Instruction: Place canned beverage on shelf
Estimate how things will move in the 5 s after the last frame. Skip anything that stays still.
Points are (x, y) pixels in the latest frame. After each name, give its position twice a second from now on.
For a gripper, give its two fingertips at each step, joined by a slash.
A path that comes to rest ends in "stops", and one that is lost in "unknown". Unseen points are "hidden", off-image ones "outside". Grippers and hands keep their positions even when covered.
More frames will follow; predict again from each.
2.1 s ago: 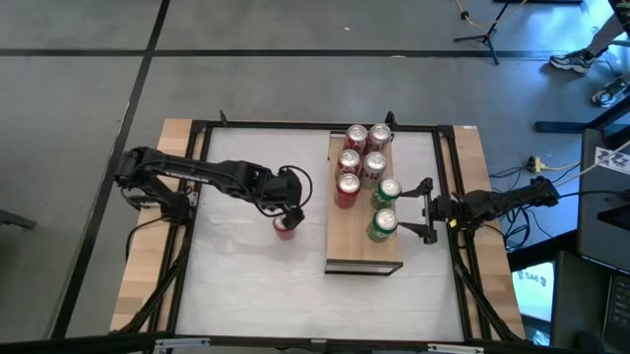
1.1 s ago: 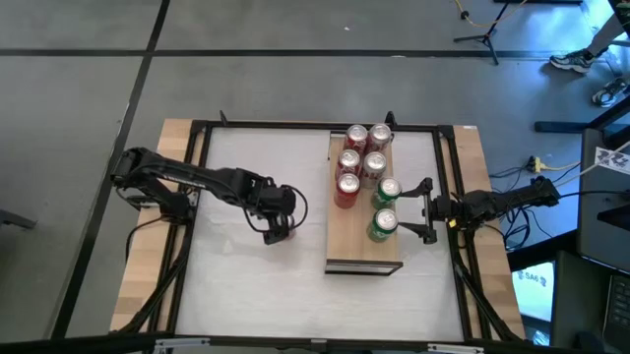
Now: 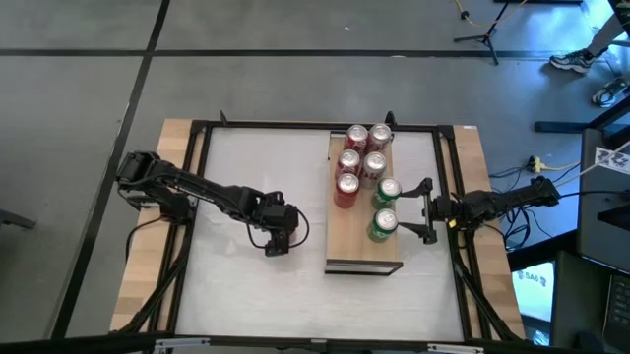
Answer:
red soda can: hidden (286, 227) (292, 228) (311, 227) (329, 225) (348, 224) (349, 224) stops
robot's left gripper: (286, 218)/(287, 241) (287, 218)/(292, 235) (290, 215)/(294, 234) (315, 197)/(319, 218) (338, 206)/(341, 226) (342, 208)/(345, 227) (343, 209)/(347, 231) (346, 209)/(350, 231) (345, 208)/(350, 231) (341, 189)/(343, 213) (322, 130)/(332, 152)

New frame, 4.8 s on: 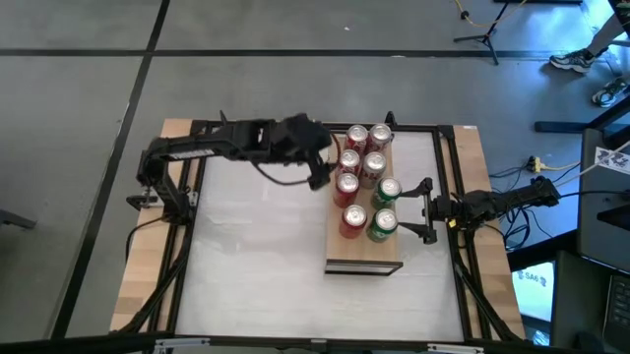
robot's left gripper: (330, 144)/(339, 168) (312, 128)/(322, 149) (312, 137)/(321, 157) (313, 137)/(322, 156) (312, 136)/(322, 155) (316, 144)/(320, 154) (325, 157)/(325, 157) (329, 169)/(329, 169) (307, 163)/(307, 163) (260, 175)/(260, 175) (245, 185)/(245, 185)

